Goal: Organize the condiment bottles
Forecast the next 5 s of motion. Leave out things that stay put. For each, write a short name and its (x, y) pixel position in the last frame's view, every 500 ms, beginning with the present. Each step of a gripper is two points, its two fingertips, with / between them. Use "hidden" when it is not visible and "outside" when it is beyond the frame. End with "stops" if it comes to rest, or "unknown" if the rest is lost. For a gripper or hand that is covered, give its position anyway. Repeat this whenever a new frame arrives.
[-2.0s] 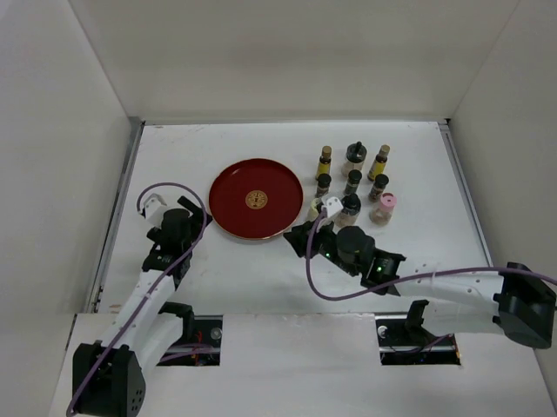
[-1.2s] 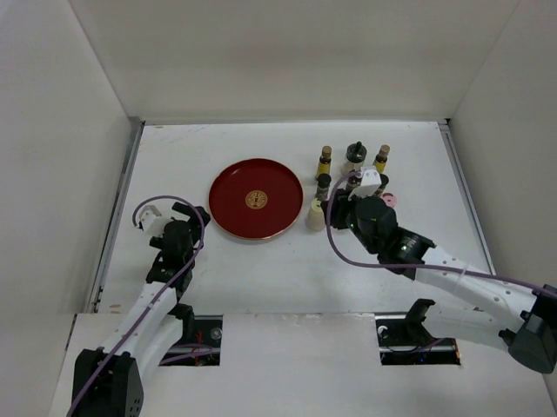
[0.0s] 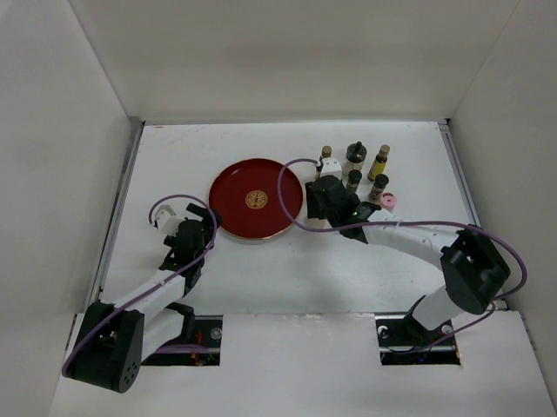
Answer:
cream-capped shaker: (316, 215) (278, 162) (262, 171) (264, 171) (264, 171) (264, 171) (264, 171) (264, 171) (263, 171) (261, 169) (255, 162)
pink-capped shaker: (383, 209) (383, 209) hidden hidden (383, 209) (383, 209) (377, 197) (363, 166) (309, 163) (272, 181) (266, 176)
robot's right gripper: (311, 202)/(327, 200) (275, 151)/(292, 149) (257, 163)/(272, 160) (255, 161)/(276, 156) (313, 154)/(320, 154) (378, 187)/(403, 196) (384, 194)/(399, 200) (383, 162)/(400, 169) (276, 154)/(293, 153) (267, 164)/(283, 162) (260, 160)/(275, 159)

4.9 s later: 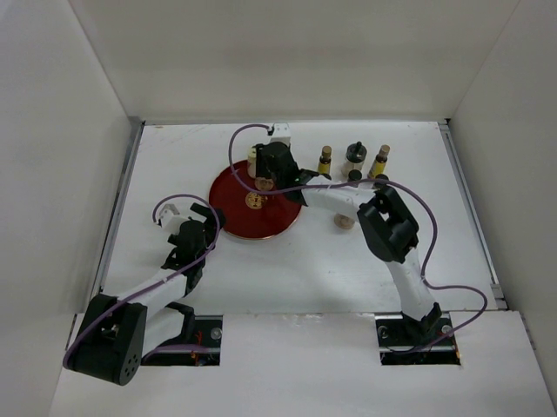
black-lidded jar of tan seasoning: (347, 212) (347, 212) (347, 212) (347, 212) (347, 212) (347, 212) (337, 201) (261, 190) (233, 180) stops
robot's right gripper: (260, 161)/(275, 160) (269, 155)/(284, 155) (272, 161)/(293, 160) (303, 159)/(319, 159) (349, 182)/(369, 185) (349, 195)/(361, 196) (351, 190)/(360, 191) (266, 172)/(274, 170) (230, 166)/(238, 163) (223, 166)/(242, 160) (261, 147)/(270, 145)

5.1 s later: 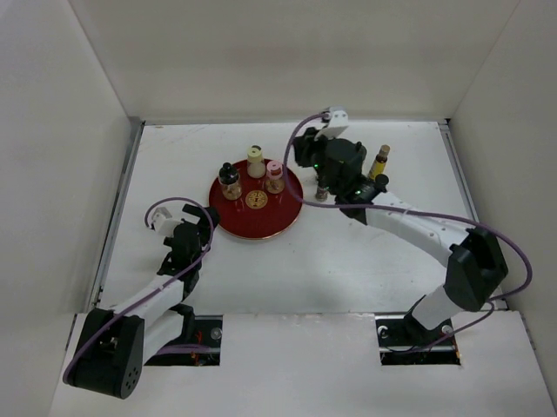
black-lidded jar of white seasoning: hidden (354, 160) (354, 160) (357, 150) (347, 141) (281, 172) (231, 202) (231, 208) stops
robot's right gripper: (294, 137)/(299, 137) (344, 140)/(359, 142) (354, 141)/(366, 142) (360, 140)/(365, 140) (365, 105)/(371, 107) (270, 142)/(276, 141) (225, 182)/(231, 180) (219, 185)/(233, 180) (254, 166)/(268, 163) (315, 148)/(335, 148) (320, 151)/(330, 151)

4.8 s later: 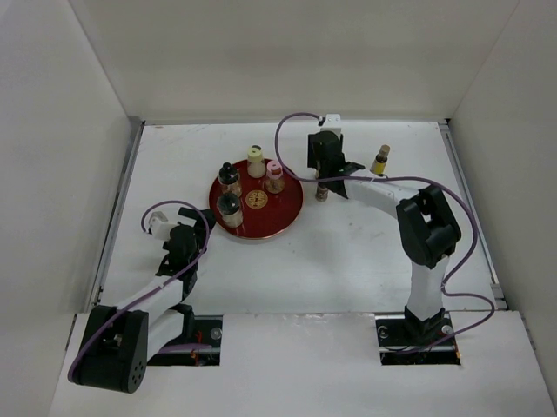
slim yellow-label bottle: hidden hidden (296, 153) (266, 176) (255, 184) stops
slim yellow-label bottle: (379, 163) (379, 163) (379, 163) (379, 163) (379, 163) (379, 163) (379, 163) (379, 163) (379, 163) (379, 156) (311, 157)
robot's right gripper: (316, 152)/(331, 152) (324, 150)/(335, 149) (299, 138)/(311, 137) (257, 168)/(267, 165) (248, 170)/(257, 167) (244, 170)/(265, 163) (346, 128)/(353, 129) (376, 148)/(393, 153) (379, 147)/(391, 151) (382, 144)/(392, 147) (319, 134)/(330, 134)

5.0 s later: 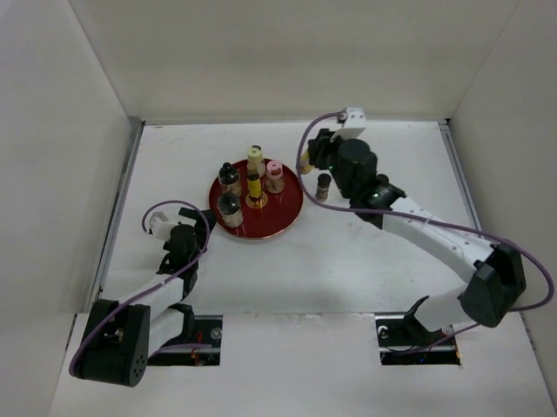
slim yellow-label bottle: (309, 157) (260, 201) hidden (253, 208) stops
small black-capped spice jar: (323, 187) (323, 187) (323, 187) (323, 187) (323, 187) (323, 187) (323, 187) (309, 175) (296, 176) (289, 183) (289, 183)
robot's right gripper: (311, 140)/(322, 139) (255, 188)/(265, 185) (246, 198)/(256, 193) (239, 198)/(260, 189) (293, 172)/(299, 171) (320, 178)/(343, 178) (317, 180)/(334, 179) (314, 170)/(328, 169) (288, 167)/(301, 166) (285, 177)/(299, 175) (279, 179)/(302, 176)

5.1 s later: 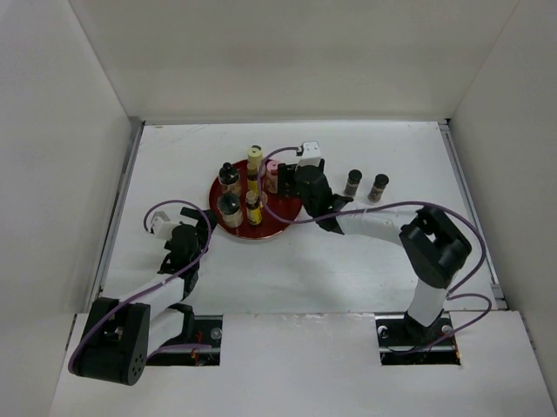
small black-capped spice jar: (352, 183) (352, 183) (352, 183) (352, 183) (308, 190) (270, 197) stops
robot's right gripper: (280, 177)/(305, 173) (346, 160)/(360, 163) (348, 173)/(369, 176) (351, 172)/(364, 175) (297, 187)/(311, 186) (263, 188)/(277, 185) (262, 186)/(276, 183) (263, 181)/(286, 177) (349, 160)/(362, 164) (373, 176)/(396, 184) (370, 174)/(383, 178)

